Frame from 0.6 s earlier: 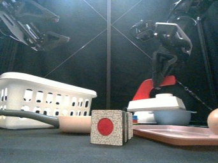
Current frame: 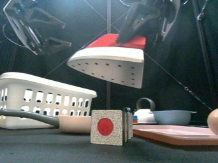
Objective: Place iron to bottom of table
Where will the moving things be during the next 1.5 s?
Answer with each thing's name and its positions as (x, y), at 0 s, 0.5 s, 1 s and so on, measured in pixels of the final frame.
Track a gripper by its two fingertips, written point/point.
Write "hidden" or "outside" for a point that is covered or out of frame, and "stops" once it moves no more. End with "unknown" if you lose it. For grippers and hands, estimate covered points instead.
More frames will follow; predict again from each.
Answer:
red and white toy iron: (111, 60) (37, 55) (18, 69) (14, 88)
left gripper: (64, 26)/(71, 45) (58, 28)/(64, 45) (56, 28)/(62, 45) (55, 29)/(61, 46)
right gripper: (119, 43)/(123, 46) (54, 34)/(62, 40) (30, 48)/(39, 53) (17, 67)/(26, 72)

